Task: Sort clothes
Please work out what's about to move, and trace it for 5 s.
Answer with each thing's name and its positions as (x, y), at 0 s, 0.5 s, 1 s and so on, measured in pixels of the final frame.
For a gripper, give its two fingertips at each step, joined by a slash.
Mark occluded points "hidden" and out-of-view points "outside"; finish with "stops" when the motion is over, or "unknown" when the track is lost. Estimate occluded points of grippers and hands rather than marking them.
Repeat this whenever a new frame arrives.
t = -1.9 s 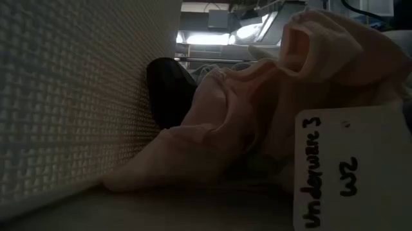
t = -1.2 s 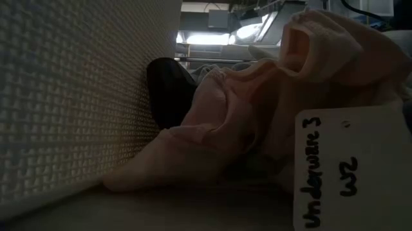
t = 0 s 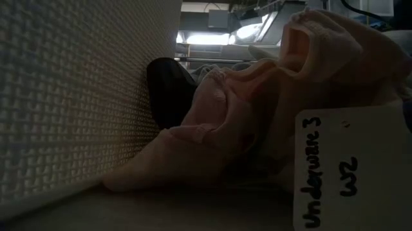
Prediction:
right gripper: outside outside outside outside outside outside outside outside (242, 21)/(295, 18) (243, 40)/(288, 38) (244, 57)/(283, 56)

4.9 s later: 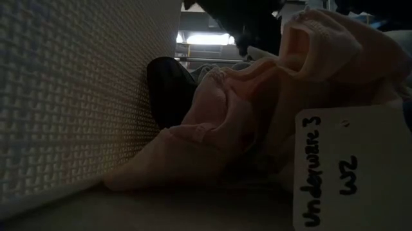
white garment: (274, 64) (276, 62) (288, 53) (281, 50) (281, 37) (272, 33) (250, 34) (249, 50) hidden hidden hidden
right gripper: (243, 55)/(283, 55) (251, 63)/(282, 61) (264, 64)/(277, 61) (283, 27)/(290, 22) outside outside outside (252, 40)/(273, 27) (250, 39)/(276, 29) (245, 37)/(280, 34) (264, 21)/(293, 24)

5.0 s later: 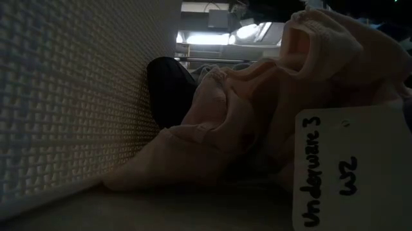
white garment: hidden hidden hidden hidden hidden hidden hidden (313, 41) (300, 36) (281, 39) (257, 41)
right gripper: (264, 21)/(293, 24) (266, 46)/(299, 42) (270, 59)/(303, 55) (276, 63)/(307, 55) (282, 67)/(311, 55) (290, 64)/(309, 55) (292, 56)/(304, 51) (300, 26)/(307, 22) (283, 16)/(290, 11) (258, 14)/(264, 8) (246, 11)/(252, 7)

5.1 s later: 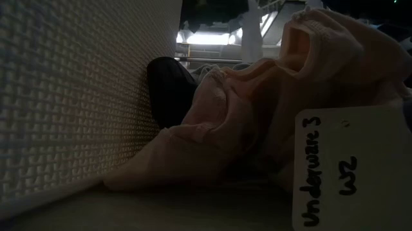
white garment: (252, 42) (262, 51) (261, 58) hidden hidden hidden hidden hidden hidden hidden (302, 47)
right gripper: (243, 10)/(249, 6) (255, 30)/(257, 14) (248, 39)/(256, 35) outside outside outside (269, 45)/(300, 38) (256, 65)/(292, 59) (253, 77)/(283, 73) (267, 71)/(281, 68) (280, 55)/(290, 50)

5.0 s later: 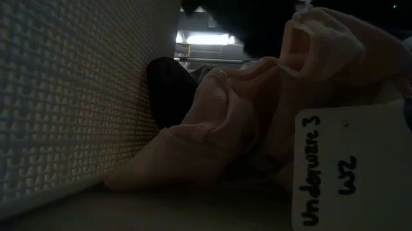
white garment: (303, 48) (289, 38) (293, 34) (290, 35) (287, 35) (279, 35) (267, 33) (254, 29) (272, 37) (279, 59) hidden
right gripper: (280, 55)/(290, 50) outside outside outside outside outside outside outside (270, 18)/(278, 14) (278, 47)/(301, 40) (286, 39)/(312, 35)

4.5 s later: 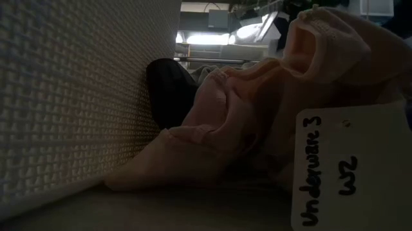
right gripper: (278, 49)/(303, 42) (287, 39)/(312, 34) (296, 29)/(322, 27) (301, 22)/(328, 22) outside outside outside outside outside outside outside

